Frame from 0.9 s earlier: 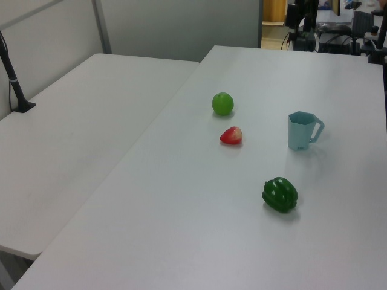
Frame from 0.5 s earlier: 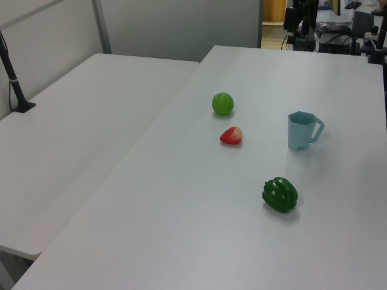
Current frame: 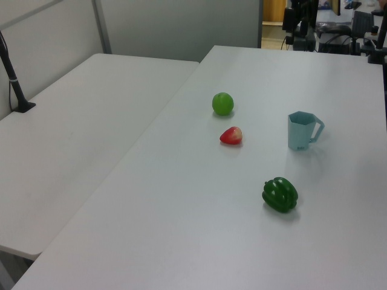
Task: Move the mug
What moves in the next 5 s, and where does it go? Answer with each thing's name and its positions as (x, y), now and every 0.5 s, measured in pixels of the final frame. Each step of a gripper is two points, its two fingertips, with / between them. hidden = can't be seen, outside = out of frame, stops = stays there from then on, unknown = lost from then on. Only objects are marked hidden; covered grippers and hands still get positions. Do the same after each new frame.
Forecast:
light blue hexagonal mug: (303, 130) (303, 130) (303, 130) (303, 130) (303, 130) (303, 130) (303, 130) (303, 130) (305, 130) (301, 117) (296, 99)
gripper: (303, 35)/(289, 44) (299, 39)/(288, 48) (296, 44)/(287, 53) (292, 53)/(285, 64) (296, 71)/(290, 83) (306, 95)/(306, 108) (306, 106)/(306, 116) (304, 111)/(303, 115) (304, 116)/(304, 116) (301, 105)/(301, 105) (297, 84)/(297, 85)

